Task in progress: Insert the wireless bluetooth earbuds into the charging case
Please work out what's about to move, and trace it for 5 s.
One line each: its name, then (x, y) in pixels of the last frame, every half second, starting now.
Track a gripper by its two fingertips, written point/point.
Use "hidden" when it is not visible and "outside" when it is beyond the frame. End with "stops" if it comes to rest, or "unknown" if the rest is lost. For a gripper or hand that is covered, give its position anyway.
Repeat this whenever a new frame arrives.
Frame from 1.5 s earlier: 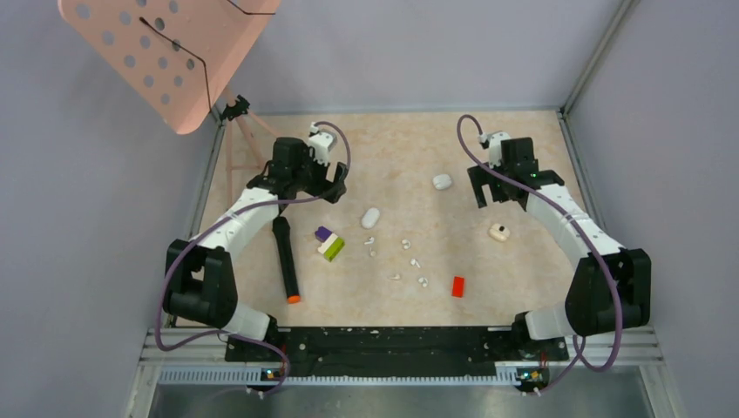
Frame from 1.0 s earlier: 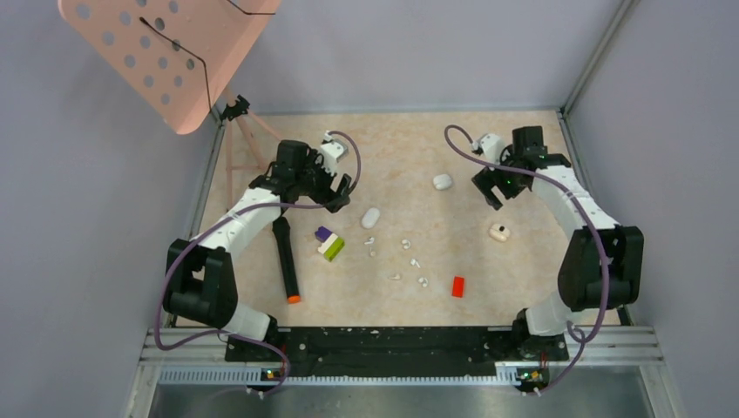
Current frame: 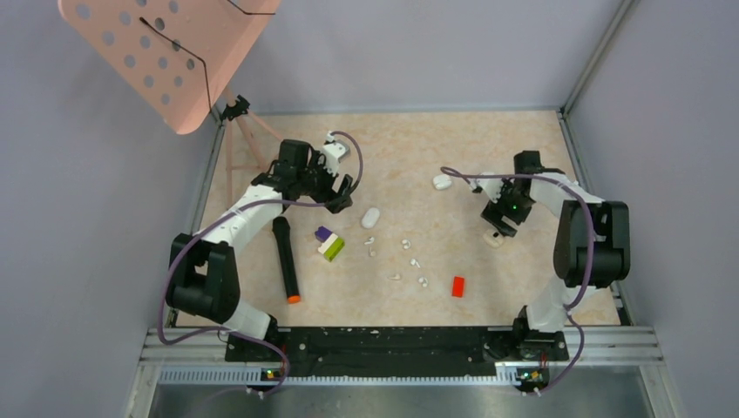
beige earbud charging case: (494, 238) (486, 247) (477, 256) (473, 257) hidden hidden hidden hidden hidden hidden hidden
robot's left gripper: (332, 186)/(351, 203) (333, 188)/(352, 204) (331, 192)/(350, 208) (328, 193)/(346, 211) (328, 193)/(347, 211) (329, 190)/(347, 207) (329, 191)/(348, 207) (352, 134)/(371, 148) (383, 115)/(394, 128) (395, 112)/(402, 123) (400, 117)/(403, 122)
robot's right gripper: (502, 234)/(513, 213) (487, 251)/(492, 228) (487, 250)/(481, 224) (484, 259)/(468, 235) (472, 262)/(458, 239) (468, 264)/(459, 243) (469, 260)/(465, 247) (438, 167)/(443, 152) (403, 134)/(412, 119) (396, 132)/(404, 116) (397, 126)/(406, 110)

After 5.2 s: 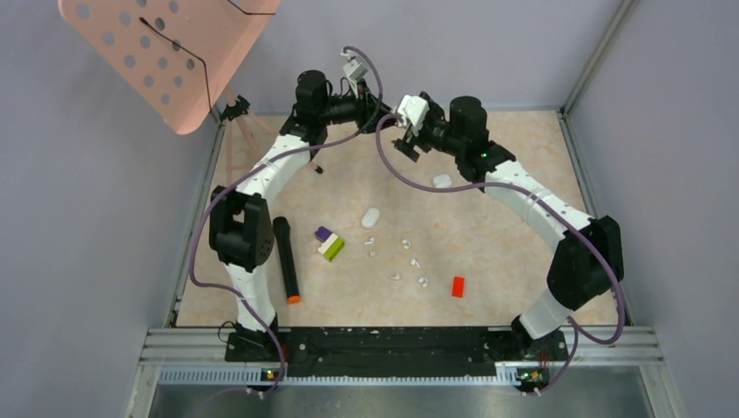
beige earbud charging case: hidden (388, 122) (388, 122) (388, 122) (391, 131) stops
robot's left gripper: (397, 115)/(399, 119) (385, 125)/(386, 130) (388, 125)/(389, 130) (389, 125)/(390, 130) (384, 127)/(386, 138) (386, 132)/(388, 144) (389, 130)/(391, 142) (389, 133)/(391, 144) stops
robot's right gripper: (394, 139)/(409, 110) (415, 128)/(421, 112) (393, 140)/(397, 125) (392, 133)/(393, 128) (399, 131)/(399, 126) (400, 139)/(401, 134) stops

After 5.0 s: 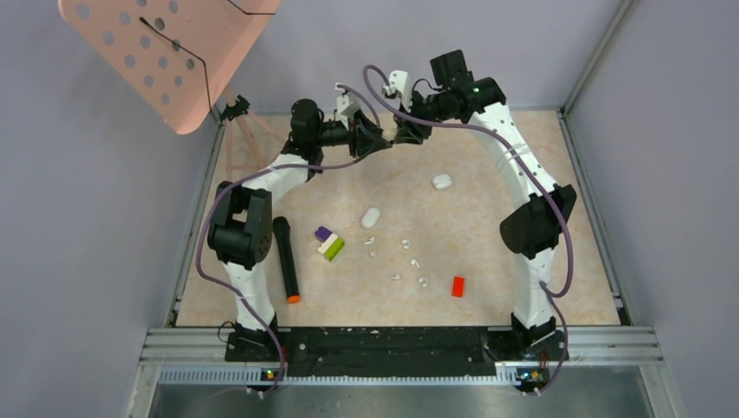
beige earbud charging case: (389, 134) (391, 134) (392, 133) (388, 130) (367, 132) (354, 141) (344, 147) (330, 154) (324, 155) stops
robot's left gripper: (392, 138)/(393, 144) (392, 137)/(393, 142) (392, 137)/(393, 142) (385, 135)/(386, 140) (358, 138)/(361, 142) (352, 148)/(354, 150) (345, 155)/(348, 158) (330, 165)/(334, 166) stops
robot's right gripper: (395, 141)/(397, 130) (394, 135)/(398, 127) (396, 118)/(401, 111) (410, 106)/(417, 99) (421, 191)/(422, 187) (418, 210)/(418, 206) (395, 228)/(394, 224) (383, 228)/(381, 221) (375, 243)/(369, 234) (374, 253)/(365, 244) (371, 259)/(363, 252)

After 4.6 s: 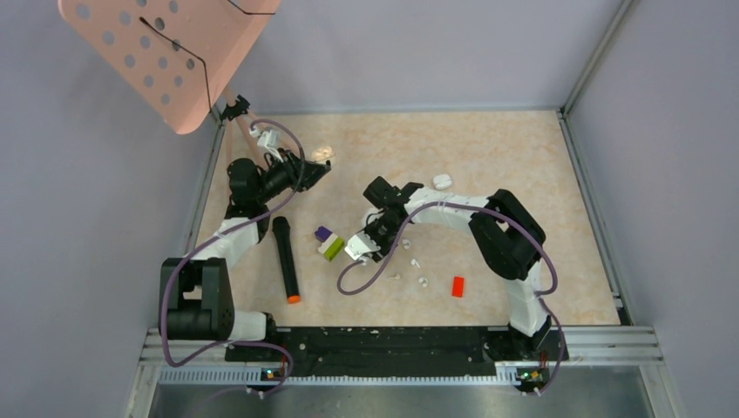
beige earbud charging case: (322, 154) (322, 154) (322, 154) (322, 155) (341, 143) (364, 127) stops
robot's left gripper: (325, 165)/(329, 166) (325, 166)/(329, 167) (325, 166)/(329, 166) (325, 166)/(329, 166) (344, 160)/(347, 163) (367, 133)/(370, 138) stops
robot's right gripper: (374, 257)/(365, 247) (371, 259)/(364, 252) (372, 259)/(365, 253) (370, 259)/(367, 256) (382, 172)/(383, 167) (381, 113)/(386, 108) (376, 115)/(381, 110) stops

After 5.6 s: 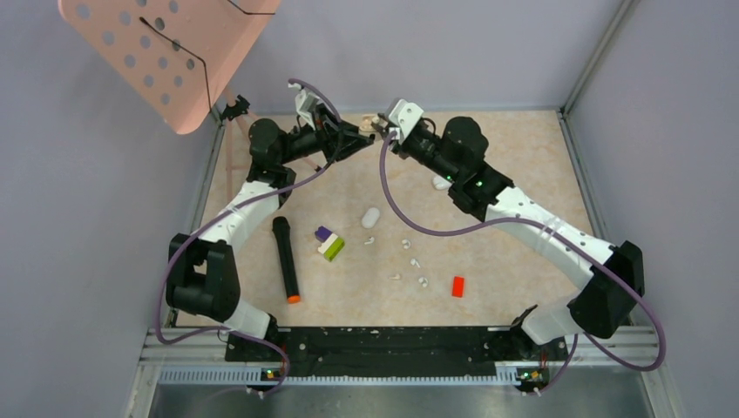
beige earbud charging case: (369, 125) (369, 123) (365, 126) (357, 131) (339, 128) stops
beige wireless earbud: (375, 119) (376, 119) (409, 201) stops
robot's left gripper: (370, 133)/(372, 138) (369, 131)/(371, 136) (364, 135)/(367, 140) (357, 141)/(359, 145) (339, 138)/(342, 142) stops
robot's right gripper: (372, 123)/(377, 115) (371, 128)/(377, 118) (390, 124)/(405, 108) (407, 159)/(413, 152) (407, 189)/(418, 185) (407, 190)/(417, 187) (407, 199)/(416, 195) (404, 201)/(411, 198) stops

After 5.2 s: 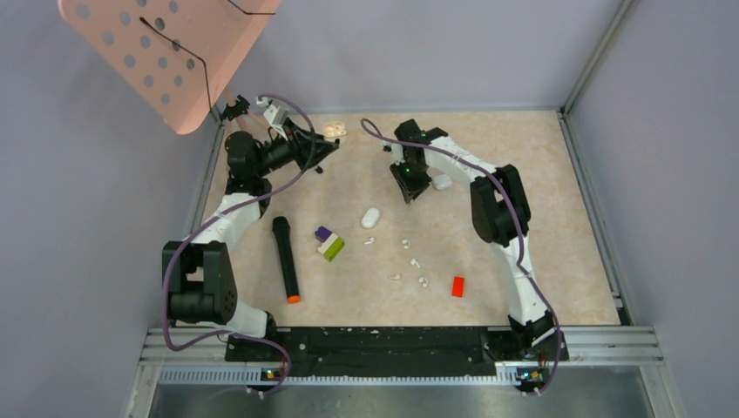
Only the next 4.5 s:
beige earbud charging case: (334, 130) (335, 131) (336, 132) (338, 125) (342, 114) (345, 107) stops
beige wireless earbud: (409, 201) (409, 201) hidden hidden hidden (358, 94) (354, 97) stops
robot's left gripper: (334, 140)/(337, 144) (334, 140)/(337, 144) (333, 141)/(337, 144) (337, 137)/(340, 140) (348, 121)/(351, 125) (345, 115)/(348, 121) stops
robot's right gripper: (406, 202)/(412, 199) (407, 202)/(413, 199) (411, 201)/(414, 199) (405, 128)/(408, 125) (367, 85)/(371, 80) (355, 96)/(358, 90) (351, 98)/(354, 92) stops

